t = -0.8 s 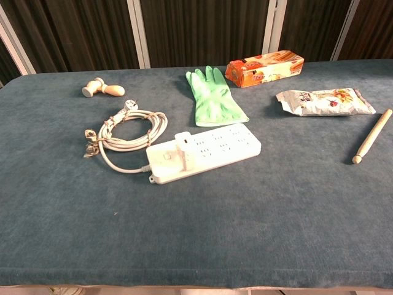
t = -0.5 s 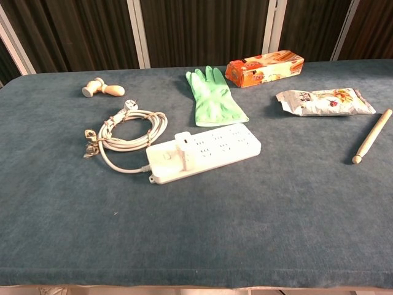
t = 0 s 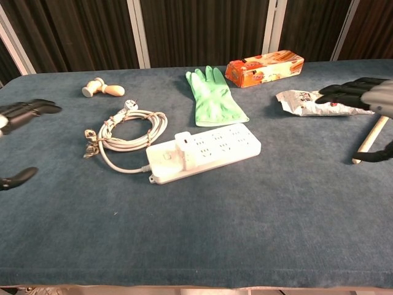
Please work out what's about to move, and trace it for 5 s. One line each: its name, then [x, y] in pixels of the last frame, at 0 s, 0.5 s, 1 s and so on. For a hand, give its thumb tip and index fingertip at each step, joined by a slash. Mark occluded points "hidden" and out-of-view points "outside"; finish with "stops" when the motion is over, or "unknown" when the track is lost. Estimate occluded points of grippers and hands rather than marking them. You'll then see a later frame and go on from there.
white plug adapter: [186, 151] [186, 151] [186, 151] [187, 150] [187, 150] [187, 150] [186, 150] [183, 148] [180, 144] [176, 144] [172, 135]
white power strip with cord: [204, 153] [204, 153] [204, 153] [204, 152] [204, 152] [204, 151] [202, 151] [200, 150] [197, 147] [194, 150] [191, 154]
left robot hand: [36, 169]/[61, 109] [138, 169]/[146, 114] [184, 175]/[181, 125] [193, 170]/[193, 121] [194, 171]/[195, 121] [192, 170]/[193, 124] [189, 170]/[193, 129] [185, 168]/[192, 131] [182, 164]/[190, 128] [179, 164]/[186, 128] [176, 156]/[183, 120]
right robot hand: [354, 155]/[316, 101] [300, 143]/[266, 109] [300, 126]/[268, 95] [307, 126]/[277, 95] [311, 126]/[280, 96] [312, 128]/[282, 97] [308, 132]/[277, 102] [294, 141]/[262, 111] [275, 146]/[243, 116] [255, 146]/[222, 128] [246, 147]/[213, 134]

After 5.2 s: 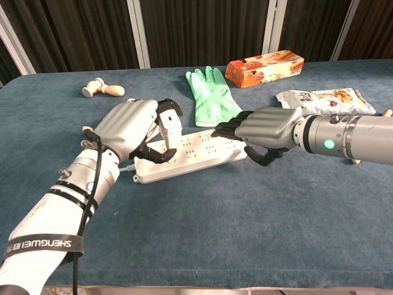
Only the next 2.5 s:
white plug adapter: [171, 129] [111, 84] [56, 113] [56, 144] [53, 150] [52, 151]
left robot hand: [175, 150]/[181, 114] [120, 108]/[123, 68] [60, 129]/[65, 89] [52, 137]/[54, 92] [47, 119]/[47, 74] outside
right robot hand: [246, 148]/[212, 135] [268, 108]/[232, 98] [294, 71]/[253, 56] [309, 77]/[269, 55] [328, 84]/[287, 54] outside

